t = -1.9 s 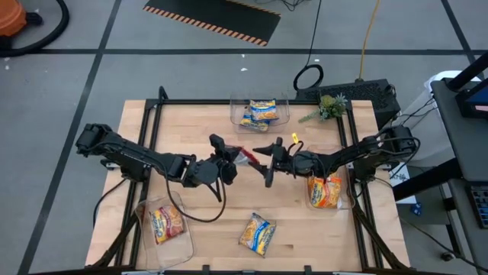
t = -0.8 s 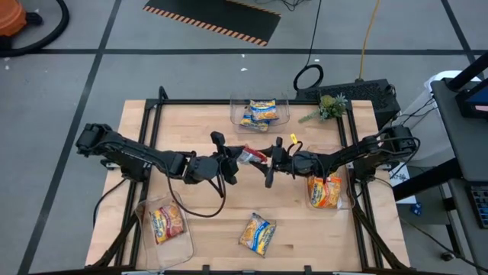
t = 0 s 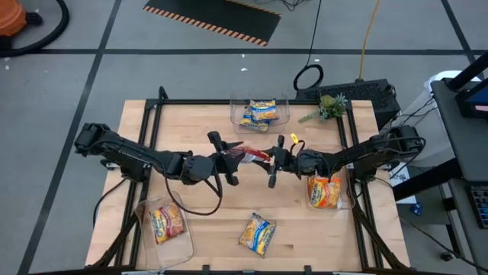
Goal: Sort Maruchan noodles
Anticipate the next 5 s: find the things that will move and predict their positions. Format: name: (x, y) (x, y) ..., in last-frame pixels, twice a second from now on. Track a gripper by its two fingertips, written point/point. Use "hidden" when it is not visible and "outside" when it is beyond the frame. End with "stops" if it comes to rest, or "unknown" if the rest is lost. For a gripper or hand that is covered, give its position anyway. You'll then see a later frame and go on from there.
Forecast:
red Maruchan noodle packet: (249, 155) (253, 161) (254, 165) (255, 166) (256, 166) (258, 165) (249, 172) (217, 194) (183, 215) (171, 219) (168, 218)
robot's left gripper: (244, 143)/(247, 152) (238, 158)/(239, 175) (244, 161)/(244, 177) (247, 157)/(248, 172) (251, 160)/(252, 175) (252, 162)/(252, 170) (246, 165)/(246, 173) (216, 190)/(215, 198) (183, 214)/(178, 220) (170, 216)/(165, 221) (170, 212)/(165, 218)
robot's right gripper: (251, 158)/(253, 153) (259, 165)/(259, 159) (259, 169)/(260, 162) (259, 170)/(260, 163) (259, 169)/(260, 162) (259, 168)/(260, 161) (266, 166)/(267, 154) (285, 169)/(285, 154) (284, 172)/(284, 158) (280, 175)/(279, 161) (277, 174)/(278, 160)

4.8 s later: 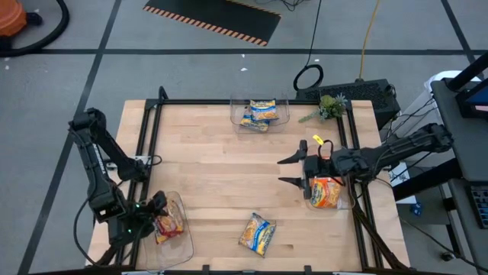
blue Maruchan noodle packet: (258, 235) (258, 235) (258, 235) (258, 235) (258, 235) (258, 232) (259, 227) (259, 223) (254, 188) (256, 180) (261, 179)
robot's left gripper: (167, 215)/(162, 220) (174, 208)/(167, 217) (176, 201)/(171, 214) (191, 171)/(193, 187) (201, 179)/(201, 195) (205, 188)/(204, 204) (207, 192)/(206, 207) (218, 180)/(219, 195) (228, 170)/(231, 184) (244, 164)/(248, 177) (243, 167)/(246, 180)
robot's right gripper: (278, 176)/(278, 162) (276, 171)/(277, 158) (271, 181)/(272, 169) (266, 208)/(265, 197) (268, 225)/(270, 214) (267, 226)/(270, 215) (268, 223)/(269, 218) (262, 210)/(262, 210) (257, 185)/(257, 185) (258, 170)/(258, 170) (268, 181)/(268, 180)

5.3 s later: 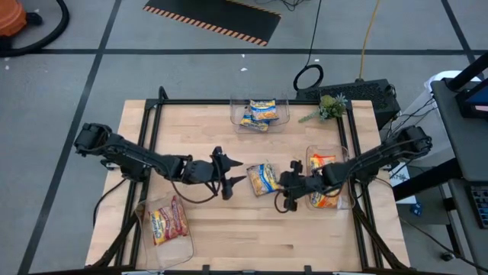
blue Maruchan noodle packet: (262, 179) (263, 179) (263, 179) (261, 178) (260, 177) (262, 183) (268, 186) (271, 186) (274, 185) (274, 185) (273, 177)
robot's left gripper: (243, 164)/(246, 177) (243, 158)/(247, 170) (243, 159)/(247, 171) (241, 160)/(245, 171) (241, 160)/(245, 171) (245, 166)/(248, 179) (257, 172)/(257, 186) (268, 172)/(267, 186) (273, 170)/(271, 188) (271, 180)/(269, 191) (271, 177)/(270, 184)
robot's right gripper: (276, 189)/(277, 184) (279, 193)/(281, 184) (277, 194)/(278, 185) (276, 186)/(276, 184) (275, 184)/(275, 184) (276, 185)/(276, 185) (277, 182)/(277, 182) (276, 174)/(276, 174) (276, 176)/(276, 176) (276, 178)/(276, 178) (277, 172)/(277, 171)

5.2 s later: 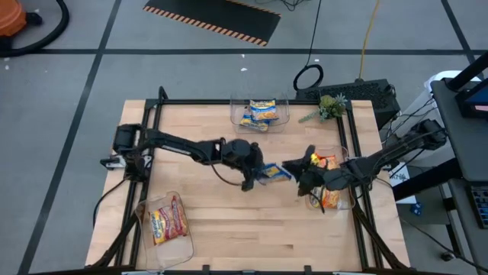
blue Maruchan noodle packet: (273, 173) (265, 122) (268, 85) (274, 86) (270, 96) (269, 106) stops
robot's left gripper: (269, 170)/(268, 177) (259, 119)/(260, 126) (260, 76)/(263, 82) (268, 84)/(272, 88) (268, 98)/(272, 100) (266, 106)/(273, 109) (260, 102)/(268, 107) (262, 125)/(266, 137) (245, 142)/(245, 146) (217, 148)/(218, 152) (202, 152)/(202, 156)
robot's right gripper: (282, 166)/(282, 163) (295, 149)/(298, 143) (299, 152)/(300, 149) (303, 151)/(303, 150) (303, 153)/(303, 151) (300, 158)/(300, 156) (300, 157)/(300, 156) (300, 157)/(300, 155) (296, 171)/(296, 171) (297, 166)/(297, 166) (298, 173)/(298, 173)

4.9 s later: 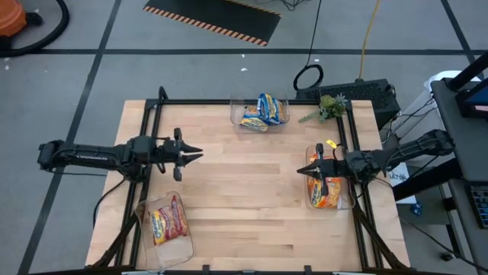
robot's left gripper: (203, 151)/(204, 155) (200, 154)/(200, 158) (199, 153)/(199, 157) (197, 151)/(197, 155) (194, 159)/(194, 160) (196, 160)/(196, 160) (196, 164)/(196, 164) (195, 166)/(195, 166) (191, 161)/(191, 161) stops
robot's right gripper: (297, 171)/(297, 171) (299, 177)/(299, 177) (299, 169)/(299, 169) (300, 166)/(300, 166) (302, 164)/(302, 164) (302, 165)/(302, 165) (302, 165)/(302, 165) (302, 165)/(302, 165) (302, 165)/(302, 165) (305, 165)/(305, 165) (306, 165)/(306, 165)

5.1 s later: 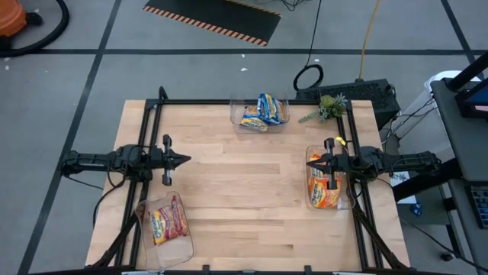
robot's left gripper: (191, 159)/(191, 159) (191, 159)/(191, 159) (190, 164)/(190, 165) (190, 168)/(190, 169) stops

